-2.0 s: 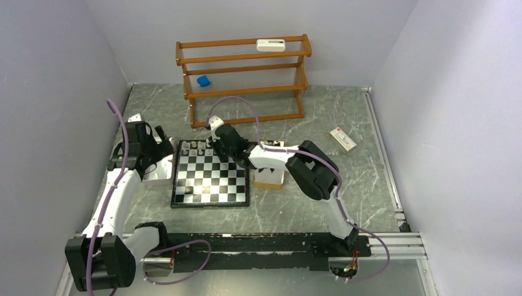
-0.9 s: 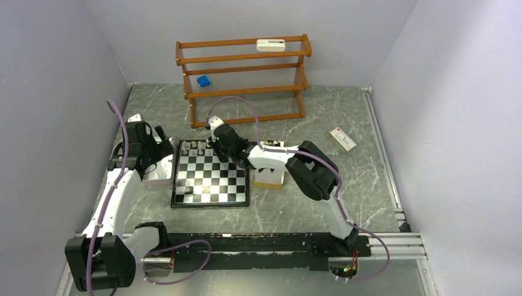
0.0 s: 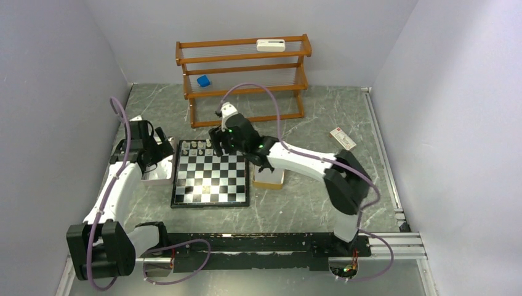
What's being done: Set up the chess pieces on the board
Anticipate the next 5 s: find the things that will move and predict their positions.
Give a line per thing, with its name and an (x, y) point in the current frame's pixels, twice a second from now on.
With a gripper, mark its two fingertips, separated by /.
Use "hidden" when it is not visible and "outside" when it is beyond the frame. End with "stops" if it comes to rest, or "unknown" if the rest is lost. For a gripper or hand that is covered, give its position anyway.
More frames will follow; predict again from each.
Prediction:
robot's left gripper: (149, 162)/(170, 151) (156, 152)/(162, 148) (162, 152)/(168, 148) (162, 148)/(168, 144) (162, 150)/(168, 147) (161, 150)/(166, 147) (161, 151)/(167, 147) (163, 150)/(166, 148) (162, 156)/(166, 154) stops
robot's right gripper: (212, 146)/(227, 137) (218, 142)/(239, 130) (223, 139)/(244, 127) (223, 140)/(244, 128) (223, 139)/(245, 127) (226, 139)/(247, 127) (227, 138)/(248, 126) stops

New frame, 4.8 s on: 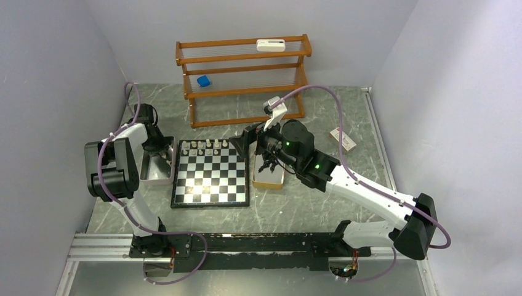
white chess piece: (170, 149) (170, 149) (166, 145) (172, 141) (184, 139) (193, 142) (193, 143) (194, 143) (194, 143) (194, 144) (206, 137)
robot's left gripper: (161, 154)/(166, 151) (162, 154)/(165, 152) (159, 152)/(161, 151) (169, 135)/(171, 133) (185, 138)/(186, 136) (190, 141)/(190, 139) stops
robot's right gripper: (230, 138)/(251, 126) (230, 139)/(252, 127) (236, 137)/(256, 128) (227, 143)/(241, 135) (203, 145)/(217, 134) (192, 152)/(203, 140) (190, 144)/(197, 138) (190, 145)/(195, 140) (188, 143)/(194, 138) (189, 143)/(195, 139) (193, 141)/(194, 141)

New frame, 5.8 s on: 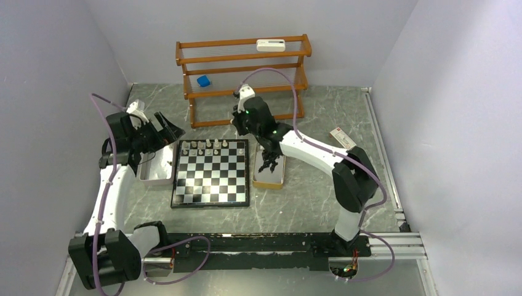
white chess piece: (232, 122) hidden hidden (232, 144) stops
robot's left gripper: (167, 140)/(184, 131) (159, 140)/(179, 134) (157, 140)/(178, 134) (158, 140)/(178, 134) (158, 140)/(178, 134) (158, 140)/(179, 134) (158, 140)/(179, 134) (156, 150)/(177, 141) (155, 157)/(168, 149) (159, 152)/(164, 148) (165, 150)/(170, 146)
robot's right gripper: (234, 122)/(234, 122) (231, 140)/(231, 140) (232, 143)/(233, 143) (232, 144)/(233, 144) (232, 146)/(235, 144) (232, 147)/(235, 145) (231, 148)/(237, 144) (227, 142)/(238, 136) (224, 134)/(244, 123) (240, 124)/(262, 115) (238, 119)/(260, 110)

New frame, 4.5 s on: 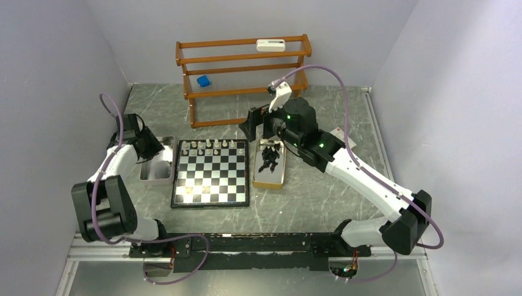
robot's left gripper: (159, 152)/(164, 148) (165, 150)/(170, 146) (167, 150)/(171, 147) (166, 151)/(170, 147) (166, 152)/(170, 149) (164, 150)/(169, 146) (167, 150)/(172, 146) stops

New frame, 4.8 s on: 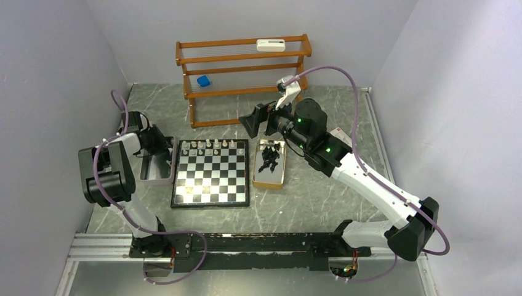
white chess pawn: (170, 150) (170, 150) (170, 150) (170, 150) (170, 150) (170, 150) (167, 145) (175, 138) (196, 142) (209, 145) (212, 147)
robot's left gripper: (169, 149)/(173, 146) (168, 148)/(171, 146) (168, 146)/(171, 144) (168, 146)/(172, 143) (170, 147)/(173, 144) (171, 146)/(172, 145) (167, 146)/(168, 145) (170, 139)/(171, 139) (198, 145)/(199, 145) (206, 148)/(208, 148) (211, 152)/(212, 152)
robot's right gripper: (240, 117)/(262, 107) (242, 116)/(264, 106) (242, 117)/(265, 107) (243, 116)/(265, 106) (244, 116)/(267, 107) (244, 117)/(267, 107) (244, 117)/(267, 107) (238, 125)/(258, 115) (225, 134)/(235, 130) (222, 141)/(228, 138) (221, 142)/(232, 131)

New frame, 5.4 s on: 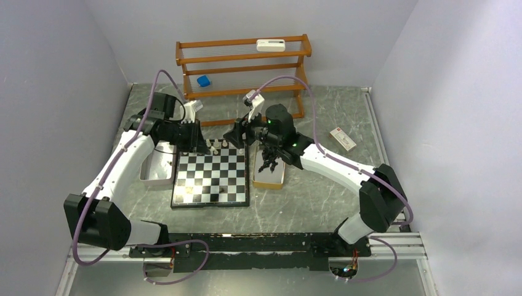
white chess pawn: (212, 149) (216, 147) (220, 151) (222, 153) (223, 154) (224, 154) (224, 152) (224, 145) (226, 142) stops
robot's left gripper: (209, 152)/(210, 152) (213, 146)/(214, 146) (218, 154)/(219, 154) (220, 156)/(221, 156) (222, 158)/(223, 158) (222, 158)/(223, 158) (221, 152)/(226, 154) (216, 139)/(224, 142) (219, 137)/(226, 139) (222, 139)/(224, 139) (224, 126)/(225, 126)
robot's right gripper: (224, 135)/(235, 126) (223, 142)/(234, 131) (229, 164)/(229, 143) (223, 165)/(220, 149) (225, 161)/(221, 151) (224, 157)/(222, 153) (222, 159)/(222, 154) (220, 150)/(221, 146) (219, 144)/(222, 140) (220, 142)/(223, 138) (225, 157)/(241, 136)

